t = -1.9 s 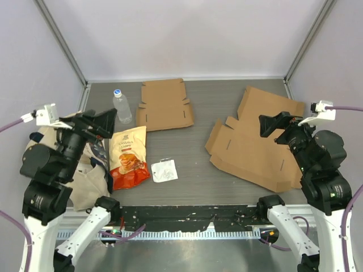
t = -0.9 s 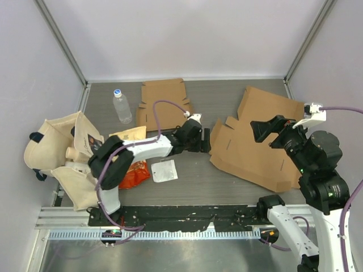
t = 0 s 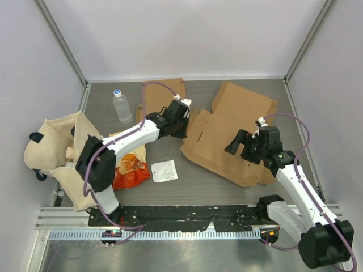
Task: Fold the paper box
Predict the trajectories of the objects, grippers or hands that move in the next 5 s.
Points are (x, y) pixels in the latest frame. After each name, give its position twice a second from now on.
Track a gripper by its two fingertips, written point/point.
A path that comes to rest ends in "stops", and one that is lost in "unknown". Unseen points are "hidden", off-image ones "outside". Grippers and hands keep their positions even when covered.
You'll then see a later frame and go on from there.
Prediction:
large brown cardboard box: (233, 134) (222, 133) (222, 133) (223, 133) (224, 134) (229, 134) (226, 133) (222, 130) (222, 124) (228, 121) (228, 122)
robot's left gripper: (185, 135)/(185, 135) (165, 131)/(180, 133) (165, 151)/(177, 151) (175, 151)/(184, 151) (167, 153)/(181, 152) (185, 157)/(186, 157) (184, 157)/(185, 157) (182, 159)/(188, 162) (169, 152)/(185, 152) (187, 157)/(200, 149) (199, 152)/(204, 146)
robot's right gripper: (226, 149)/(242, 156) (241, 148)/(257, 160) (237, 170)/(253, 183) (235, 182)/(243, 188) (239, 184)/(239, 184) (239, 182)/(240, 183) (236, 182)/(237, 182) (236, 176)/(237, 177) (232, 173)/(233, 173) (226, 167)/(227, 168) (224, 167)/(224, 168)

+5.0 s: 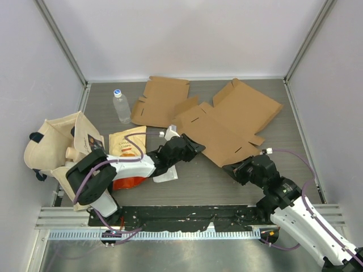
large brown cardboard box: (227, 122) (239, 127) (230, 132) (221, 137) (212, 141) (208, 134) (208, 138) (210, 142) (210, 145) (208, 147) (213, 147)
robot's left gripper: (201, 149)/(204, 146) (198, 141)/(199, 141) (178, 137)/(178, 137) (175, 137)/(176, 137) (164, 118)/(181, 129) (138, 120)/(158, 121) (160, 116)/(160, 116) (168, 121)/(169, 121) (171, 123)/(172, 123) (163, 117)/(170, 118) (167, 129)/(176, 130)
robot's right gripper: (224, 168)/(224, 168) (222, 139)/(236, 143) (215, 108)/(233, 93) (223, 101)/(239, 84) (235, 90)/(236, 90) (257, 97)/(258, 97) (253, 108)/(256, 108) (232, 103)/(250, 93) (212, 109)/(221, 95) (208, 102)/(208, 101) (225, 102)/(225, 102)

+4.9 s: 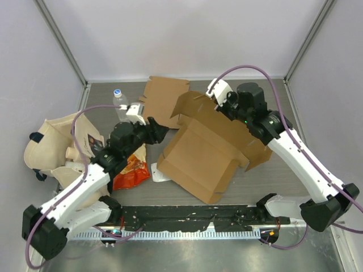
large brown cardboard box: (213, 147) (217, 146) (217, 142) (217, 138) (215, 134) (214, 134) (213, 131) (213, 130) (212, 131) (212, 130) (216, 140)
robot's left gripper: (160, 127)/(169, 128) (175, 128)/(188, 130) (174, 119)/(187, 121) (179, 114)/(192, 117) (181, 110)/(187, 112) (183, 112)/(194, 117) (171, 104)/(183, 107) (184, 101)/(189, 103) (174, 98)/(185, 101) (184, 103)/(188, 104) (196, 115)/(197, 116)
robot's right gripper: (222, 103)/(223, 103) (232, 105)/(232, 104) (232, 101)/(233, 101) (234, 97)/(235, 97) (233, 94)/(233, 94) (233, 100)/(233, 100) (237, 92)/(238, 91) (234, 93)/(234, 92) stops

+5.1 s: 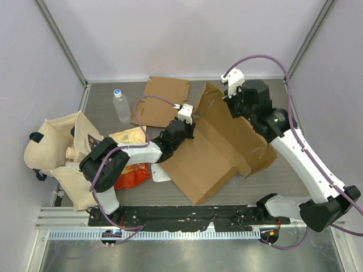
large brown cardboard box: (217, 144) (211, 156) (215, 156) (219, 156) (223, 157) (225, 158) (225, 159) (224, 161) (221, 170) (222, 171) (219, 169)
robot's left gripper: (195, 123)/(195, 123) (193, 133)/(199, 134) (195, 133)/(203, 136) (183, 131)/(196, 134) (177, 143)/(190, 145) (183, 143)/(195, 145) (184, 146)/(188, 146) (180, 141)/(187, 141) (178, 145)/(187, 145) (180, 126)/(193, 132) (193, 122)/(202, 129)
robot's right gripper: (228, 103)/(229, 102) (225, 117)/(226, 117) (229, 111)/(229, 111) (232, 110)/(233, 109) (234, 111)/(235, 110) (234, 111)/(234, 110) (234, 112)/(235, 111) (233, 120)/(233, 119) (224, 129)/(224, 129) (224, 126)/(225, 125) (221, 124)/(221, 124)

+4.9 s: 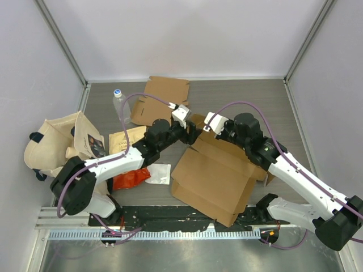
large brown cardboard box: (220, 170) (214, 162) (208, 159) (207, 158) (214, 157) (219, 158) (223, 159) (224, 160) (225, 161) (225, 163) (228, 166)
robot's left gripper: (191, 122)/(202, 129) (198, 120)/(198, 120) (192, 118)/(192, 118) (190, 118)/(190, 119) (190, 119)/(190, 119) (178, 133)/(184, 134) (169, 138)/(184, 141) (181, 136)/(186, 137) (188, 137)/(188, 137) (197, 143)/(197, 143) (189, 151)/(199, 157)
robot's right gripper: (221, 124)/(222, 124) (217, 124)/(231, 114) (220, 127)/(228, 143) (225, 112)/(224, 123) (223, 116)/(222, 117) (228, 124)/(228, 124) (232, 124)/(232, 125) (231, 130)/(231, 131) (233, 128)/(233, 128) (236, 127)/(235, 128) (236, 134)/(236, 135)

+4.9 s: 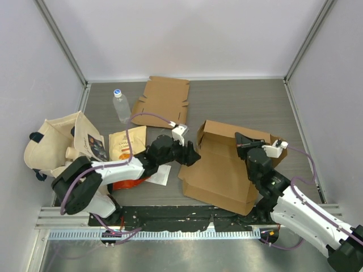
large brown cardboard box: (227, 166) (230, 165) (227, 165) (226, 164) (225, 161) (224, 160) (221, 161) (219, 160) (217, 158) stops
robot's left gripper: (191, 150)/(200, 156) (183, 136)/(196, 142) (194, 136)/(202, 142) (194, 133)/(203, 137) (197, 127)/(197, 127) (194, 129)/(195, 129) (177, 138)/(192, 143) (179, 121)/(192, 120) (179, 125)/(191, 125) (176, 130)/(188, 134) (179, 140)/(192, 145)
robot's right gripper: (236, 134)/(236, 135) (235, 134)/(235, 135) (233, 133)/(233, 134) (231, 133)/(231, 133) (230, 130)/(230, 130) (227, 130)/(227, 131) (226, 129)/(226, 130) (223, 129)/(223, 129) (216, 125)/(219, 131) (235, 129)/(252, 137) (243, 129)/(261, 137)

